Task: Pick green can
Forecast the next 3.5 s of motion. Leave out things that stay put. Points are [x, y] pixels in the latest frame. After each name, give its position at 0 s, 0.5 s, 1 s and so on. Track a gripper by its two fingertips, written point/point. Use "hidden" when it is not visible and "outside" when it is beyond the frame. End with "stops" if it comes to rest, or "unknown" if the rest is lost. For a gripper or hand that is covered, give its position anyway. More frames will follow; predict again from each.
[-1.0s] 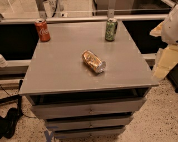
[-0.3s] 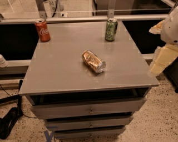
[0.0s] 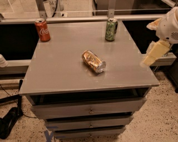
green can: [111, 30] [111, 30] [111, 30] [111, 30] [111, 30] [112, 28] [114, 24] [117, 20]
robot gripper: [143, 65]/[147, 27] [134, 52]/[146, 22] [124, 41]/[140, 20] [115, 37]/[131, 21] [107, 35]/[121, 22] [103, 31]/[115, 21] [107, 26]/[116, 17] [110, 21]/[117, 13]

